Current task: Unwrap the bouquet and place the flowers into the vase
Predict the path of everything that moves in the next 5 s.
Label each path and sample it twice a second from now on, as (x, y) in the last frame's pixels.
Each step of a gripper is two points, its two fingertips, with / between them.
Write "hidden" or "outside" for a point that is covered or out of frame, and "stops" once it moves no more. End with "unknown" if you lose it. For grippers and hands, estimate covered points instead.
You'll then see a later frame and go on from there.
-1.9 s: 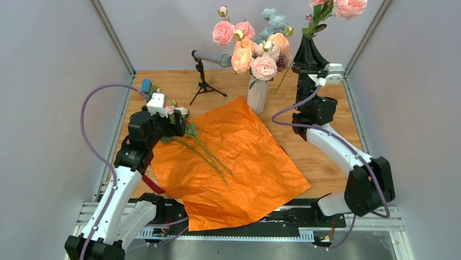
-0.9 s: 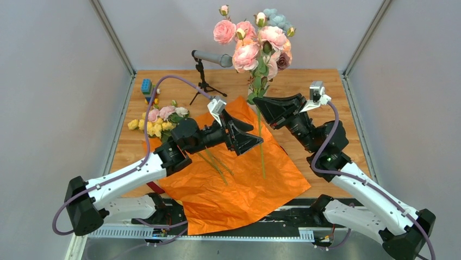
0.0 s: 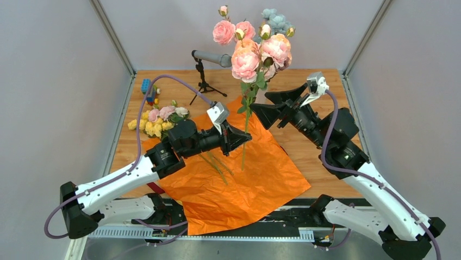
pink rose stem: (256, 75) (256, 82) (274, 85) (297, 87) (326, 69) (338, 37) (331, 31) (323, 27) (315, 23) (307, 26) (300, 30)
robot's left gripper: (252, 137)/(252, 137) (246, 141)/(246, 141) (244, 145)/(244, 145) (223, 128)/(237, 143) (171, 106)/(193, 113) (163, 115)/(185, 121) stops
robot's right gripper: (251, 104)/(265, 93) (240, 111)/(250, 98) (242, 103)/(244, 101) (275, 91)/(277, 90) (315, 66)/(316, 67) (327, 35)/(329, 35) (327, 19)/(328, 19) (317, 18)/(319, 18) (305, 24)/(306, 24) (295, 27)/(296, 27) (288, 34)/(289, 34)

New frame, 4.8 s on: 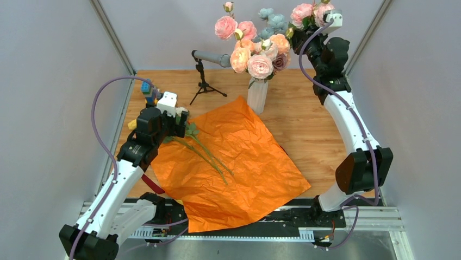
pink rose stem: (303, 27) (296, 32) (293, 36) (292, 39) (296, 42) stops
robot's left gripper: (163, 115)/(184, 121) (163, 115)/(185, 121) (164, 116)/(185, 122) (164, 116)/(186, 122) (164, 116)/(186, 122) (164, 116)/(185, 122) (170, 123)/(190, 123) (185, 137)/(195, 131) (187, 139)/(194, 134) (191, 138)/(195, 135) (194, 137)/(195, 136)
robot's right gripper: (291, 30)/(293, 30) (284, 38)/(285, 38) (282, 41)/(284, 40) (278, 48)/(288, 47) (282, 55)/(296, 53) (290, 63)/(312, 60) (291, 91)/(308, 87) (282, 116)/(297, 112) (281, 119)/(296, 115) stops

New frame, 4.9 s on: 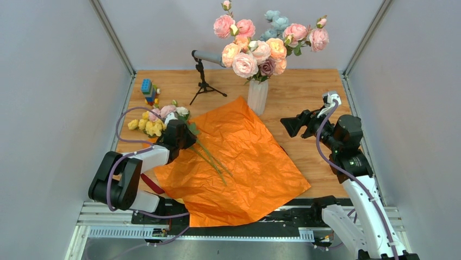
pink rose stem: (181, 129) (179, 116) (181, 102) (201, 90) (219, 91) (243, 85) (272, 72) (302, 58) (334, 37) (336, 28) (331, 22)
robot's left gripper: (193, 138)/(196, 136) (191, 131)/(191, 131) (192, 121)/(192, 121) (210, 121)/(210, 121) (228, 135)/(228, 135) (233, 136)/(233, 136) (228, 127)/(238, 139) (191, 112)/(209, 117) (151, 114)/(173, 113) (146, 116)/(169, 116) (146, 117)/(169, 116)
robot's right gripper: (281, 119)/(296, 115) (281, 119)/(295, 115) (277, 122)/(290, 116) (258, 126)/(267, 117) (227, 128)/(233, 115) (221, 124)/(223, 119) (227, 120)/(227, 120) (285, 87)/(286, 86) (320, 59)/(321, 59) (308, 37)/(309, 37) (310, 25)/(311, 25)

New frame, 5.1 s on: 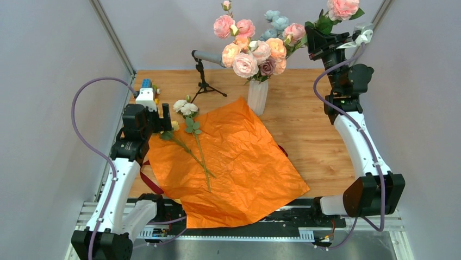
pink rose stem: (330, 20) (325, 20) (318, 21) (310, 24) (304, 28) (303, 30) stops
robot's left gripper: (146, 117)/(169, 116) (146, 117)/(168, 116) (146, 116)/(168, 116) (146, 116)/(168, 116) (146, 116)/(169, 116) (147, 117)/(169, 116) (147, 116)/(169, 116) (147, 116)/(170, 116) (147, 117)/(169, 117) (151, 119)/(172, 119) (182, 137)/(199, 135)
robot's right gripper: (309, 25)/(310, 25) (305, 26)/(306, 26) (298, 29)/(299, 29) (290, 38)/(291, 38) (284, 43)/(285, 43) (281, 47)/(282, 47) (279, 50)/(282, 49) (279, 57)/(286, 55) (284, 63)/(298, 59) (294, 75)/(311, 71) (287, 101)/(301, 97)

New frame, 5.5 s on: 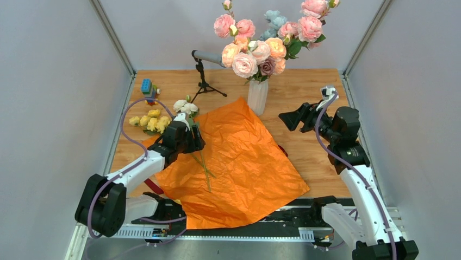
white rose stem: (193, 128) (193, 128) (194, 127) (197, 125) (198, 115) (206, 101) (219, 106) (220, 106) (224, 106) (247, 101) (288, 73)
robot's left gripper: (192, 145)/(205, 143) (197, 148)/(204, 146) (200, 146)/(204, 145) (203, 146)/(203, 146) (200, 140)/(201, 140) (201, 136)/(202, 136) (210, 145)/(210, 145) (211, 148)/(211, 148) (209, 146)/(216, 153) (200, 124)/(214, 132) (164, 112)/(184, 114)
robot's right gripper: (280, 114)/(292, 112) (278, 118)/(290, 117) (278, 119)/(289, 117) (278, 119)/(289, 118) (277, 120)/(288, 118) (252, 130)/(260, 122) (211, 132)/(219, 126) (210, 123)/(212, 122) (211, 127)/(211, 127) (231, 128)/(231, 128) (276, 90)/(277, 89)

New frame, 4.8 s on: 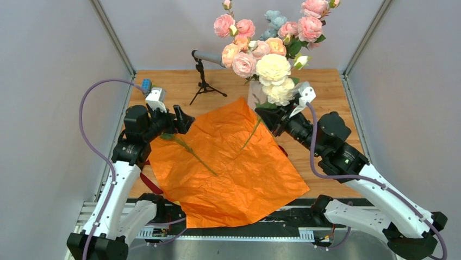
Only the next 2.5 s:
white rose stem: (274, 86) (306, 58) (336, 42) (342, 37) (345, 35) (349, 36)
robot's left gripper: (177, 115)/(195, 118) (156, 115)/(178, 115) (150, 118)/(173, 118) stops
robot's right gripper: (256, 108)/(257, 108) (290, 72)/(291, 72) (309, 51)/(310, 51) (309, 47)/(310, 47) stops

